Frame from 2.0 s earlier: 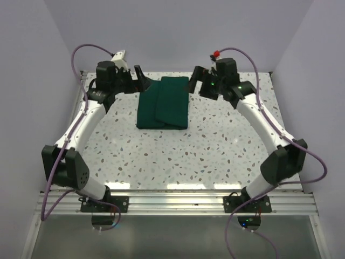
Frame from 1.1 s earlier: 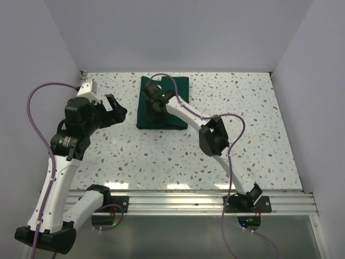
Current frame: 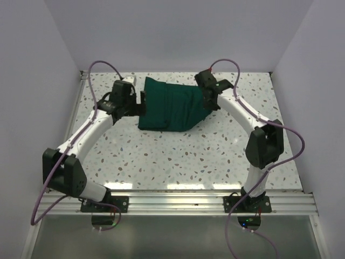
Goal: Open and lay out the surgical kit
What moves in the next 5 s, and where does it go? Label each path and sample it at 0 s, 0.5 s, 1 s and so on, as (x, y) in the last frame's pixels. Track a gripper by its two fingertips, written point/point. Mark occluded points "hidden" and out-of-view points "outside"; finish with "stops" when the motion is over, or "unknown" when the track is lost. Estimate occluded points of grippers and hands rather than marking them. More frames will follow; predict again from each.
dark green surgical cloth: (173, 105) (183, 109) (183, 109) (183, 109) (183, 109) (177, 108) (170, 107) stops
robot's left gripper: (126, 110)/(145, 110) (148, 118)/(165, 121) (155, 123)/(170, 128) (157, 121)/(171, 126) (160, 119)/(164, 121) (144, 100)/(144, 100) (103, 116)/(122, 111) (103, 125)/(121, 120) (105, 128)/(123, 123) (107, 126)/(124, 121) (107, 125)/(124, 121)
robot's right gripper: (210, 109)/(213, 109) (219, 119)/(237, 121) (219, 114)/(238, 117) (219, 115)/(238, 118) (219, 116)/(239, 119) (215, 109)/(234, 111) (210, 90)/(227, 94) (210, 92)/(222, 97) (210, 93)/(220, 98) (216, 96)/(217, 96) (217, 96)/(217, 96)

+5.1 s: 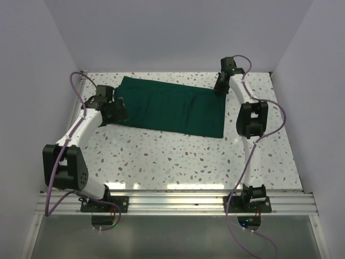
dark green surgical cloth: (170, 107) (170, 111) (167, 126) (165, 139) stops
steel instrument tray: hidden hidden (164, 108) (164, 110) (164, 110) (164, 110) (164, 110) (164, 110) (164, 111) (167, 123) (166, 139)
steel scissors: hidden hidden (177, 112) (177, 113) (177, 113) (177, 113) (177, 113) (177, 113) (177, 114) (180, 125) (181, 141)
thin steel tweezers: hidden hidden (155, 107) (155, 108) (155, 108) (155, 108) (155, 108) (155, 109) (155, 111) (158, 124) (157, 139)
thin steel tweezers: hidden hidden (152, 106) (152, 107) (152, 107) (152, 107) (152, 107) (152, 109) (152, 110) (155, 124) (154, 138)
slim steel scalpel handle: hidden hidden (150, 106) (150, 107) (150, 107) (150, 107) (150, 107) (149, 109) (149, 110) (152, 124) (151, 138)
robot's left gripper: (106, 124)/(124, 119) (101, 118)/(120, 111) (98, 118)/(117, 111) (105, 123)/(123, 117) (122, 94)/(137, 92) (130, 92)/(141, 92) (135, 99)/(142, 98) (138, 105)/(143, 105) (143, 108)/(143, 108) (144, 122)/(144, 122) (142, 134)/(142, 134)
robot's right gripper: (216, 94)/(216, 94) (197, 107)/(197, 107) (213, 175)/(222, 176) (205, 162)/(226, 162) (182, 112)/(197, 112) (180, 108)/(190, 109) (184, 113)/(189, 114) (185, 114)/(187, 114) (186, 114)/(187, 114) (192, 124)/(192, 124) (193, 141)/(193, 141)

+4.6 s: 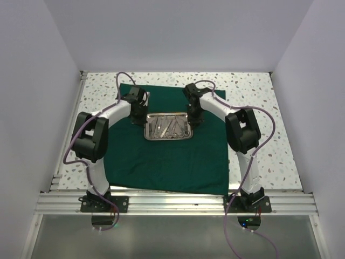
steel instrument tray: (168, 126) (166, 142) (164, 156) stops
steel scissors: (181, 128) (181, 144) (179, 160) (180, 160) (180, 160) (182, 159) (180, 149) (180, 125) (186, 118) (190, 113) (190, 113)
thin steel tweezers: (159, 127) (157, 142) (155, 156) stops
thin steel tweezers: (156, 127) (154, 141) (152, 155) stops
slim steel scalpel handle: (153, 127) (150, 141) (149, 155) stops
robot's left gripper: (145, 126)/(145, 126) (141, 140)/(141, 140) (137, 152)/(140, 152) (123, 129)/(141, 127) (122, 134)/(140, 131) (122, 134)/(140, 131) (122, 134)/(140, 131) (132, 133)/(147, 133) (137, 136)/(151, 137) (150, 142)/(156, 144) (154, 145)/(159, 146)
robot's right gripper: (193, 128)/(193, 128) (193, 146)/(193, 146) (191, 162)/(203, 160) (184, 144)/(197, 142) (177, 152)/(186, 150) (179, 153)/(182, 152) (180, 150)/(181, 150) (182, 111)/(183, 111) (186, 108)/(194, 108) (194, 119)/(205, 119) (198, 124)/(209, 124)

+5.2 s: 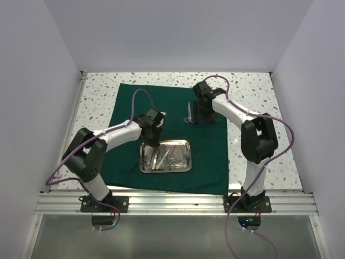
thin steel tweezers: (156, 156) (156, 156) (156, 156) (157, 156) (158, 154) (166, 127) (168, 113) stops
robot's left gripper: (155, 146)/(159, 147) (158, 144)/(158, 144) (156, 143)/(161, 144) (158, 144)/(162, 145) (161, 146)/(161, 146) (168, 117)/(168, 117) (167, 101)/(167, 101) (163, 101)/(173, 101) (154, 137)/(159, 138) (150, 151)/(154, 152) (152, 151)/(156, 152)
robot's right gripper: (198, 124)/(209, 124) (199, 128)/(210, 127) (200, 128)/(210, 128) (201, 131)/(211, 131) (201, 131)/(212, 131) (202, 131)/(212, 131) (206, 132)/(217, 132) (211, 144)/(222, 144) (208, 138)/(219, 138) stops

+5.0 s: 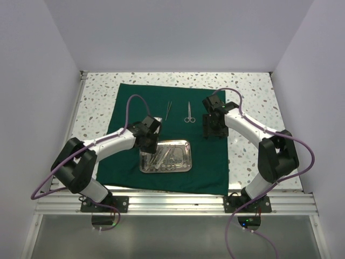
thin steel tweezers: (154, 156) (153, 157) (155, 153) (168, 126) (175, 123) (175, 123) (175, 123) (175, 122) (169, 108) hidden (157, 106)
robot's left gripper: (152, 152)/(156, 152) (152, 154)/(154, 154) (156, 147)/(157, 147) (171, 111)/(172, 111) (164, 99)/(169, 100) (177, 118)/(183, 120) (174, 121)/(180, 122) (176, 121)/(176, 121) (170, 104)/(170, 104) (161, 104)/(168, 105) (151, 130)/(157, 132)
robot's right gripper: (207, 138)/(219, 138) (207, 138)/(219, 138) (207, 138)/(219, 139) (208, 139)/(219, 139) (213, 145)/(225, 145) (212, 145)/(224, 145) stops

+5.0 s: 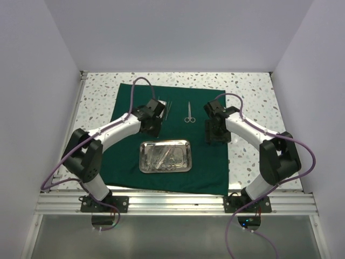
slim steel scalpel handle: (149, 156) (149, 156) (149, 156) (150, 156) (150, 156) (151, 156) (151, 156) (151, 156) (153, 156) (151, 156) (150, 138)
robot's left gripper: (150, 133)/(156, 135) (150, 144)/(156, 145) (151, 145)/(157, 146) (154, 145)/(155, 145) (152, 141)/(152, 141) (147, 118)/(154, 120) (157, 142)/(165, 145) (157, 144)/(163, 145) (157, 143)/(159, 144) (157, 143)/(158, 144) (154, 133)/(155, 133)

